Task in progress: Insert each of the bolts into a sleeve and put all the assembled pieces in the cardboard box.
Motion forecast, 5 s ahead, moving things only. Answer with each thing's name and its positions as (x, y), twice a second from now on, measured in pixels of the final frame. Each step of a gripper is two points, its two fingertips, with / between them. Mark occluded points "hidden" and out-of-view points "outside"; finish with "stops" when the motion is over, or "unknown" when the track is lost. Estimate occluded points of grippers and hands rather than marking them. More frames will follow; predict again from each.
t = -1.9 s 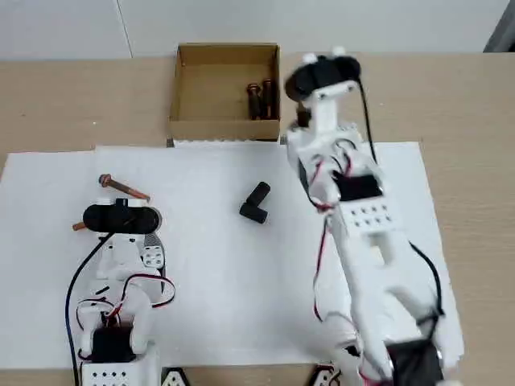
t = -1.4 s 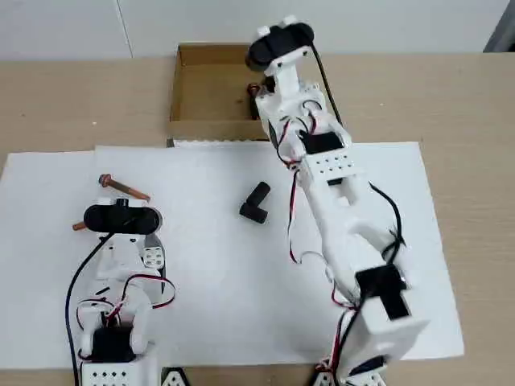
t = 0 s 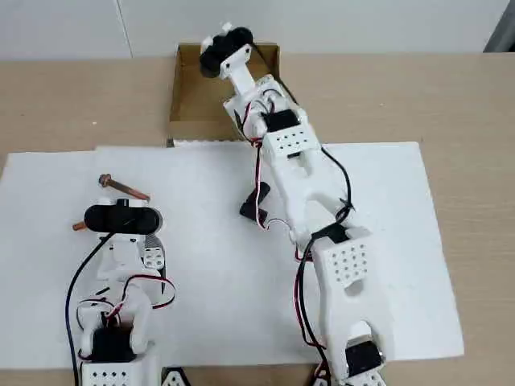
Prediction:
left gripper: (140, 213)/(148, 215) (140, 213)/(148, 215) (140, 213)/(148, 215) (140, 213)/(148, 215) (140, 213)/(148, 215) (140, 213)/(148, 215) (140, 213)/(148, 215) (137, 213)/(145, 214) (133, 213)/(141, 214) (120, 211)/(128, 213) (87, 207)/(99, 209)
right gripper: (237, 107)/(253, 102) (245, 117)/(267, 106) (259, 160)/(278, 145) (255, 186)/(271, 168) (251, 211)/(263, 192) (250, 220)/(260, 201) (250, 220)/(257, 205) (280, 225)/(289, 214) (317, 231)/(330, 224) (352, 247)/(369, 243) (365, 254)/(384, 253)

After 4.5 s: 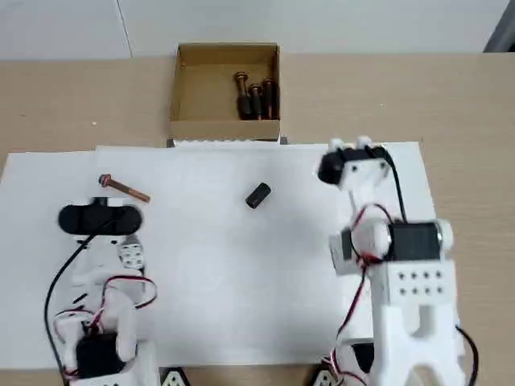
copper bolt: hidden (101, 219) (101, 219) (101, 219) (101, 219) (101, 222) (102, 226) (102, 226) (102, 226) (102, 229) (101, 206)
left gripper: (120, 211)/(128, 213) (87, 207)/(99, 209) (85, 201)/(98, 212) (88, 201)/(100, 216) (95, 205)/(105, 219) (101, 206)/(110, 221) (103, 205)/(112, 220) (104, 203)/(112, 220) (106, 211)/(115, 229) (109, 219)/(114, 230) (110, 197)/(116, 206)
right gripper: (352, 247)/(369, 243) (365, 254)/(384, 253) (366, 254)/(384, 253) (366, 254)/(385, 253) (366, 254)/(385, 253) (366, 254)/(385, 253) (366, 254)/(385, 253) (366, 254)/(385, 253) (366, 254)/(385, 253) (366, 254)/(385, 253) (369, 248)/(387, 247)

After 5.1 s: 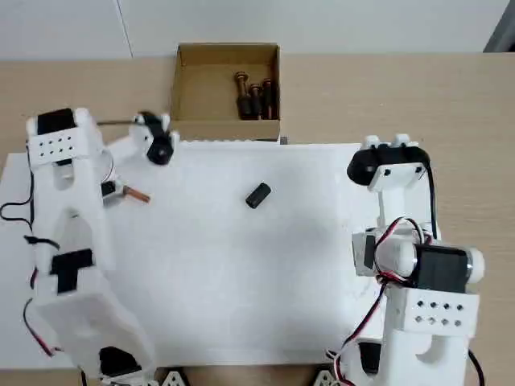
black sleeve: hidden (381, 234) (379, 239) (369, 243) (334, 243) hidden hidden (250, 254) hidden hidden hidden
copper bolt: (101, 200) (138, 165) (153, 180) (166, 196) (176, 217) (208, 230) (221, 219) (228, 223) (233, 228) (240, 242) (250, 259)
left gripper: (110, 191)/(116, 199) (144, 154)/(151, 162) (154, 169)/(163, 174) (161, 185)/(173, 186) (165, 200)/(178, 201) (196, 214)/(208, 214) (207, 204)/(220, 204) (214, 208)/(226, 208) (220, 213)/(231, 213) (227, 227)/(239, 227) (236, 243)/(247, 246)
right gripper: (369, 247)/(388, 245) (370, 239)/(389, 238) (368, 239)/(388, 239) (357, 239)/(377, 239) (313, 240)/(332, 236) (271, 249)/(287, 240) (252, 263)/(268, 251) (246, 261)/(262, 249) (243, 261)/(259, 249) stops

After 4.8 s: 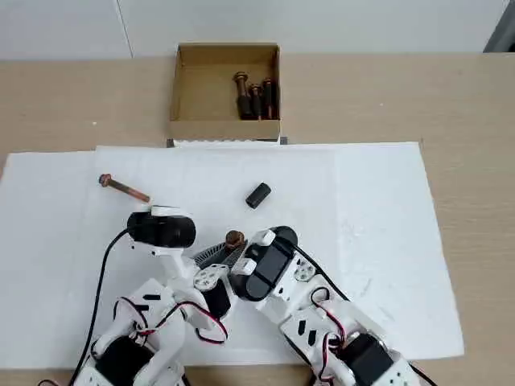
black sleeve: hidden hidden hidden hidden (330, 201) (319, 154) (293, 91) (272, 74) hidden hidden hidden
copper bolt: (248, 257) (253, 263) (261, 259) (293, 240) (323, 213) (319, 155) (293, 92) (273, 76) hidden (229, 94) (229, 94)
left gripper: (234, 242)/(245, 244) (240, 244)/(249, 249) (221, 229)/(232, 233) (178, 214)/(188, 216) (160, 214)/(168, 215) (162, 217)/(170, 219) stops
right gripper: (241, 262)/(256, 250) (243, 261)/(258, 249) (251, 260)/(266, 248) (283, 242)/(300, 232) (311, 212)/(330, 207) (307, 154)/(327, 151) (283, 94)/(302, 91) (252, 85)/(268, 79) (228, 99)/(243, 92) (223, 106)/(240, 99) (226, 110)/(247, 100)

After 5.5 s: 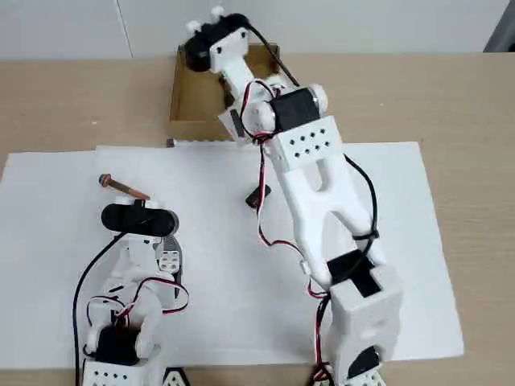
black sleeve: (258, 195) (258, 195) (258, 195) (258, 195) (258, 195) (258, 191) (258, 184) hidden hidden hidden (354, 252)
left gripper: (163, 218)/(171, 220) (163, 218)/(171, 220) (163, 218)/(171, 220) (163, 218)/(171, 220) (163, 218)/(171, 220) (163, 218)/(171, 220) (162, 218)/(170, 219) (161, 216)/(169, 218) (130, 209)/(141, 210) (116, 198)/(131, 192) (103, 186)/(122, 173)
right gripper: (231, 115)/(257, 103) (245, 138)/(271, 137) (245, 163)/(270, 166) (246, 183)/(269, 191) (248, 188)/(267, 199) (251, 185)/(265, 195) (256, 175)/(271, 185) (279, 159)/(297, 167) (340, 229)/(358, 238) (341, 238)/(360, 248) (343, 247)/(362, 257)

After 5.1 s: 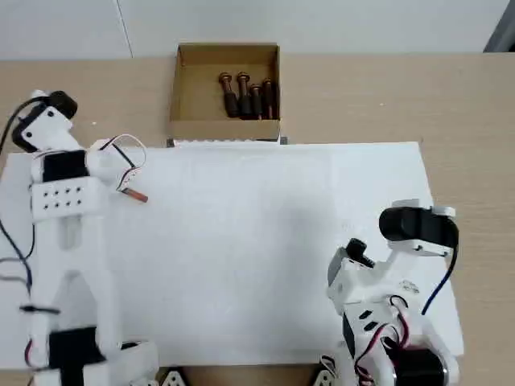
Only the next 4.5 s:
black sleeve: (354, 252) (348, 248) (344, 246) (344, 246) (344, 246) (338, 247) (329, 247) (323, 243) hidden (266, 234)
copper bolt: (121, 188) (121, 188) (121, 188) (119, 190) (117, 172) (128, 164) (146, 173) (171, 187) (194, 199) (203, 211)
left gripper: (100, 184)/(120, 170) (102, 188)/(120, 173) (107, 193)/(122, 179) (110, 195)/(121, 184) (109, 174)/(118, 165) (120, 163)/(130, 156) (139, 169)/(151, 165) (166, 183)/(179, 181) (188, 195)/(203, 193) (194, 204)/(208, 202)
right gripper: (344, 249)/(362, 259) (338, 247)/(357, 255) (334, 245)/(353, 253) (333, 245)/(352, 253) (333, 245)/(352, 253) (328, 246)/(347, 252) (319, 247)/(339, 251) (313, 244)/(333, 245) (288, 244)/(308, 239) (257, 242)/(275, 232)

